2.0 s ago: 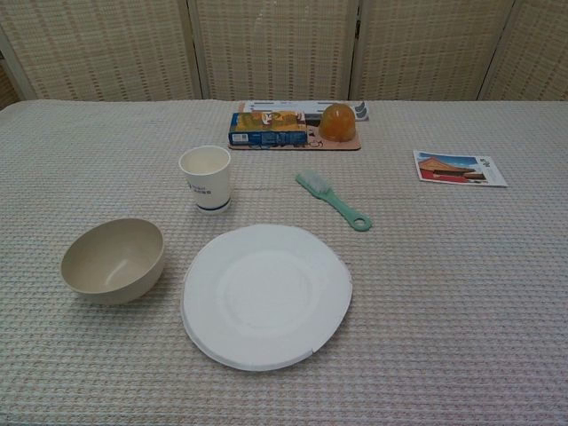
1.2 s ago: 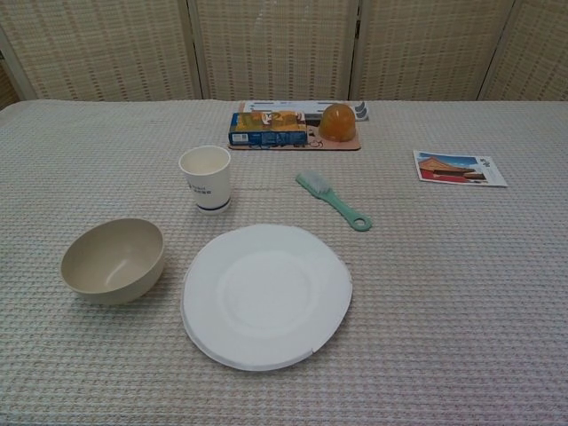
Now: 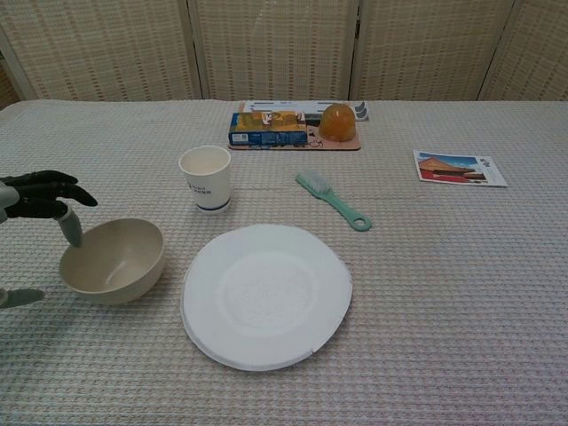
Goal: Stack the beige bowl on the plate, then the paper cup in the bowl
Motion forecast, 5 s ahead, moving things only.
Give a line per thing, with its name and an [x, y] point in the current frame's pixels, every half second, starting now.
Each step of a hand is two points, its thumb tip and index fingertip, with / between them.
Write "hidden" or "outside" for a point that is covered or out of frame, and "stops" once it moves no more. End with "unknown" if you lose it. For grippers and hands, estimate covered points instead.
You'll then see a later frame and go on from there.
beige bowl: [114, 261] [114, 261] [114, 261] [114, 261] [115, 260] [113, 256] [110, 241] [132, 220] [201, 236] [232, 245] [246, 257]
five-fingered robot hand: [42, 295]/[77, 245] [67, 301]/[94, 256] [80, 303]/[100, 267] [92, 304]/[102, 276] [96, 303]/[93, 282] [96, 296]/[86, 277] [92, 278]/[81, 256] [109, 263]/[99, 239] [171, 277]/[166, 255] [201, 284]/[198, 263] [217, 295]/[215, 275]

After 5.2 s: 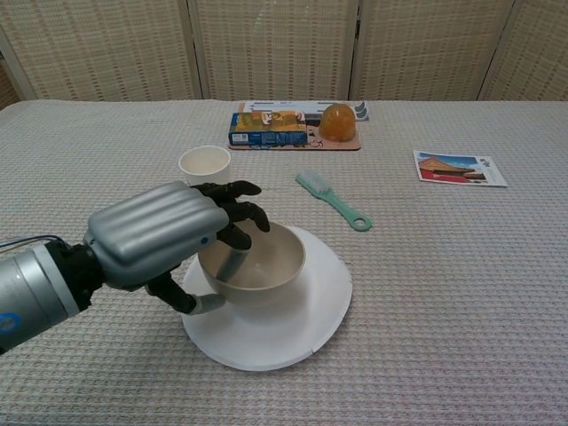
five-fingered robot hand: [224, 300]/[222, 280] [239, 306]/[240, 287] [244, 312]/[265, 277] [230, 311]/[280, 246] [168, 237]/[224, 157] [164, 205]/[216, 141] [177, 187]/[224, 146] [186, 181]/[233, 147] [189, 181]/[233, 151] [184, 183]/[223, 154] [183, 179]/[222, 148]

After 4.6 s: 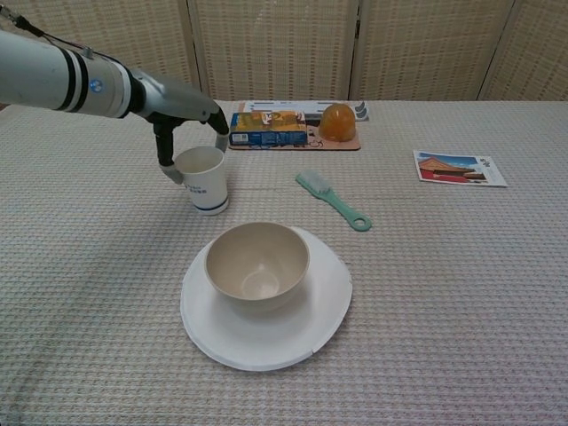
white paper cup: [202, 180] [205, 175] [207, 154] [221, 172] [236, 190] [251, 210] [247, 231] [243, 248] [251, 256] [259, 255] [258, 255]
five-fingered robot hand: [182, 182]/[220, 154] [184, 178]/[223, 146] [182, 162]/[225, 121] [195, 183]/[241, 135] [209, 204]/[257, 151] [224, 224]/[270, 171] [222, 244]/[266, 193] [220, 260]/[262, 212] [230, 272]/[273, 222] [239, 270]/[290, 213] [205, 192]/[261, 122]

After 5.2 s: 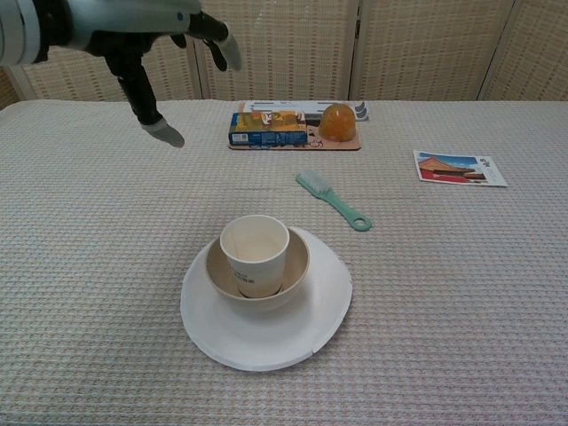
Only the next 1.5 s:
five-fingered robot hand: [182, 145]/[238, 69] [46, 128]/[101, 35] outside outside

